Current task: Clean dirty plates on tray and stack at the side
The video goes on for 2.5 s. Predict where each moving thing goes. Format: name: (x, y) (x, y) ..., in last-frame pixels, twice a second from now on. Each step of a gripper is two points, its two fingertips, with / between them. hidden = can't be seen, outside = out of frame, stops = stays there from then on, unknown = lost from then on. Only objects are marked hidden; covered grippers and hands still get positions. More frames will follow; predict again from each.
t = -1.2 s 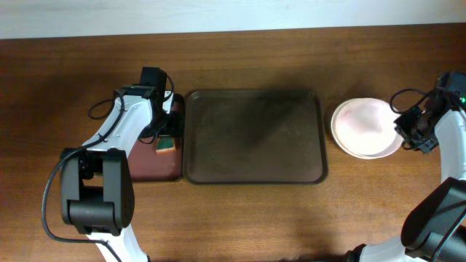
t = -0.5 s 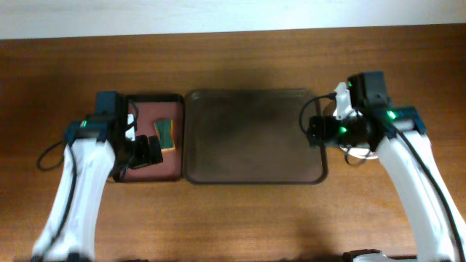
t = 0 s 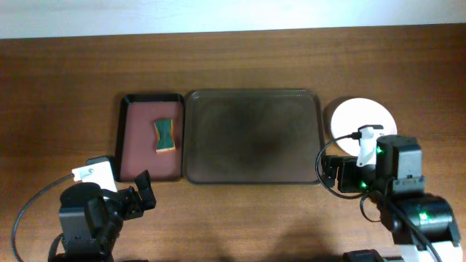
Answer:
robot's left gripper: (108, 181)/(147, 169) (108, 181)/(147, 170) (108, 181)/(147, 170) (113, 183)/(149, 173) (120, 169)/(157, 166) (120, 169)/(157, 166)
robot's right gripper: (323, 160)/(362, 160) (339, 150)/(380, 148) (326, 159)/(365, 156) stops

